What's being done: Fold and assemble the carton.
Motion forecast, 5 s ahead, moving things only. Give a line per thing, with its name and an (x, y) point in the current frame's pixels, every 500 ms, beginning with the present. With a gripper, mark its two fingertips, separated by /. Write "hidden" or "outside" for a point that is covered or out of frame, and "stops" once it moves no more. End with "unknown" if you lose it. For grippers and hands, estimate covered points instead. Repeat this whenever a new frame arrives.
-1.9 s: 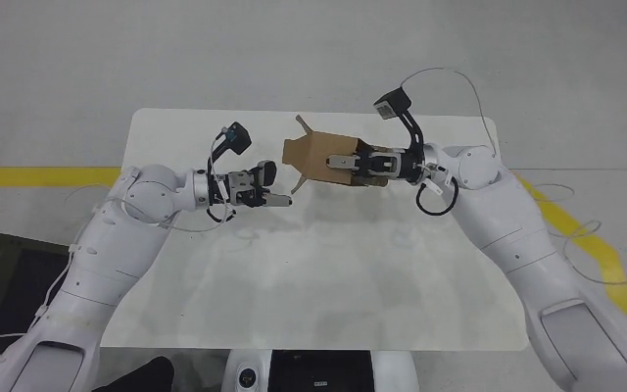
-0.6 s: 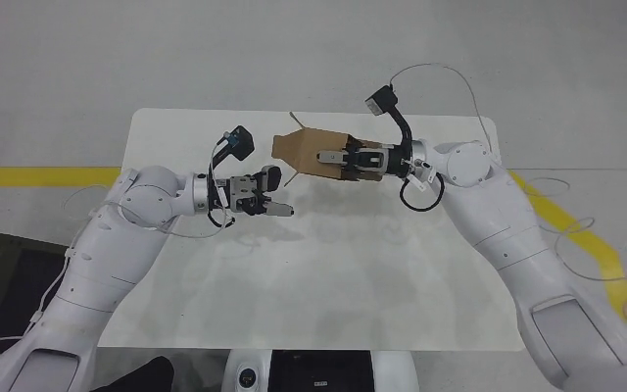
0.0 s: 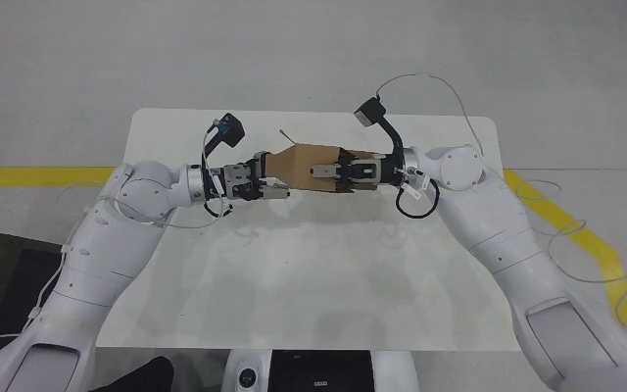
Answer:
brown cardboard carton: (320, 169) (315, 179) (318, 182) (321, 185) (324, 189) (330, 196) (330, 195) (330, 191) (336, 182) (342, 175) (338, 175)
robot's left gripper: (272, 162)/(288, 195) (270, 158)/(285, 193) (275, 163)/(289, 200) (272, 161)/(286, 197) (257, 143)/(274, 173) (276, 148)/(294, 180) (281, 156)/(297, 191) (285, 157)/(300, 193) (275, 152)/(290, 187) (270, 146)/(285, 187) (267, 137)/(294, 178)
robot's right gripper: (311, 171)/(311, 171) (307, 184)/(307, 184) (303, 186)/(303, 186) (307, 182)/(306, 182) (318, 193)/(318, 193) (323, 204)/(323, 204) (325, 197)/(325, 197) (316, 202)/(316, 202) (332, 180)/(331, 180) stops

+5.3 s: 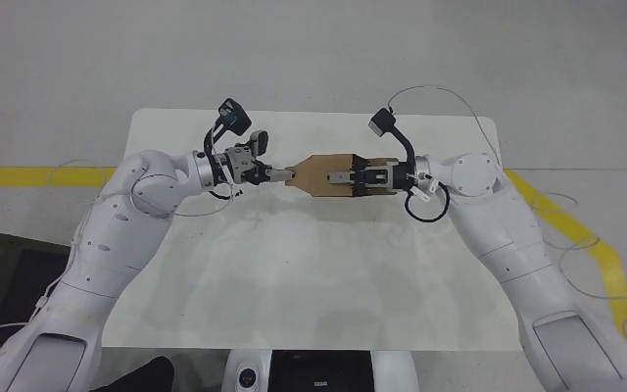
brown cardboard carton: (339, 175) (335, 176) (331, 181) (329, 181) (326, 182) (336, 179) (329, 195) stops
robot's left gripper: (267, 139)/(293, 177) (267, 142)/(291, 177) (275, 145)/(295, 183) (282, 147)/(300, 188) (283, 148)/(300, 189) (270, 141)/(289, 182) (270, 161)/(282, 214) (281, 183)/(288, 242) (287, 176)/(292, 237) (294, 170)/(303, 229) (300, 168)/(309, 226)
robot's right gripper: (327, 178)/(327, 178) (323, 179)/(323, 179) (315, 185)/(315, 185) (310, 184)/(310, 184) (309, 186)/(309, 186) (320, 181)/(320, 181) (313, 193)/(313, 193) (312, 195)/(319, 203) (332, 189)/(342, 199) (354, 188)/(362, 191) (360, 190)/(360, 190)

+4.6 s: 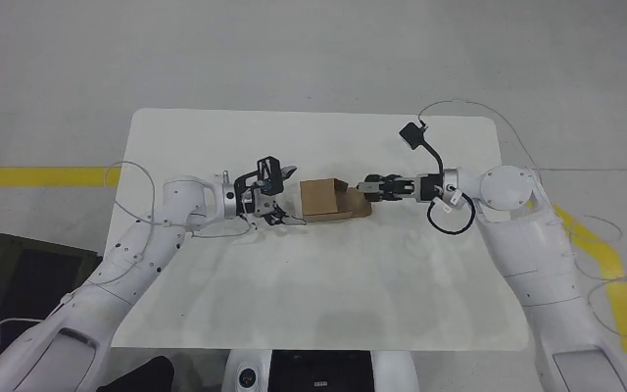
brown cardboard carton: (330, 200) (330, 200) (327, 199) (324, 202) (323, 208) (322, 209) (325, 204) (325, 203) (324, 205) (322, 208) (320, 210)
robot's left gripper: (294, 168)/(304, 226) (301, 168)/(311, 226) (307, 169)/(316, 226) (307, 171)/(315, 228) stops
robot's right gripper: (357, 187)/(363, 188) (360, 200)/(360, 200) (349, 215)/(350, 215) (335, 212)/(336, 212) (323, 211)/(323, 211) (320, 212)/(320, 212) (344, 198)/(344, 198) (342, 194)/(342, 194) (329, 206)/(329, 206) (324, 208)/(324, 208) (336, 198)/(336, 198)

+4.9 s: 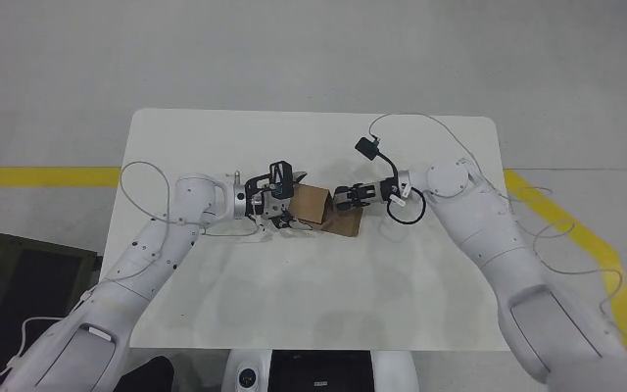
robot's right gripper: (333, 200)/(333, 200) (336, 212)/(336, 212) (338, 203)/(338, 203) (336, 218)/(337, 218) (323, 212)/(323, 212) (315, 209)/(315, 210) (314, 208)/(314, 208) (347, 209)/(347, 209) (353, 221)/(360, 224) (340, 222)/(349, 225) (332, 214)/(339, 217)

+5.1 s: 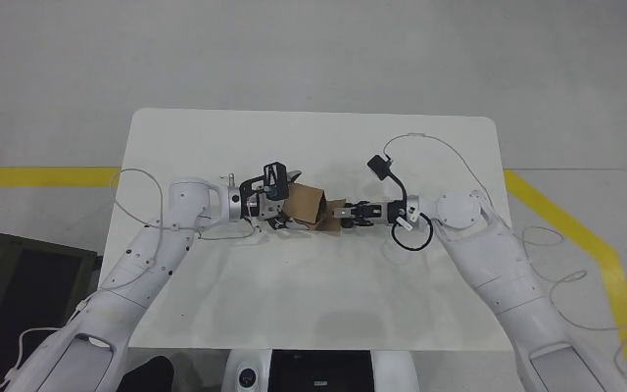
brown cardboard carton: (312, 207) (308, 207) (306, 207) (305, 207) (306, 206) (306, 207) (304, 207) (303, 206) stops
robot's right gripper: (332, 213)/(339, 216) (329, 211)/(333, 214) (324, 207)/(327, 210) (323, 206)/(325, 208) (325, 204)/(328, 206) (325, 207)/(328, 208) (321, 208)/(324, 209) (317, 210)/(320, 210) (314, 206)/(320, 208) (324, 214)/(324, 214) (314, 219)/(314, 219)

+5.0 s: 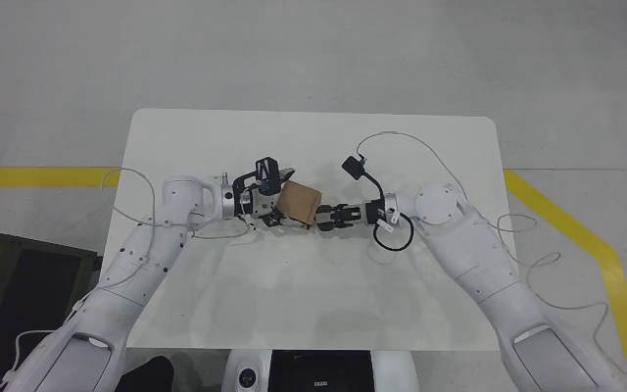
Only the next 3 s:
robot's left gripper: (293, 171)/(302, 228) (292, 171)/(301, 228) (291, 170)/(301, 227) (266, 152)/(282, 207) (226, 122)/(251, 170) (208, 92)/(239, 140) (197, 90)/(231, 139)
robot's right gripper: (314, 219)/(314, 219) (308, 217)/(309, 217) (310, 213)/(311, 213) (333, 197)/(334, 197) (389, 171)/(393, 154) (441, 134)/(458, 115) (450, 116)/(474, 97)

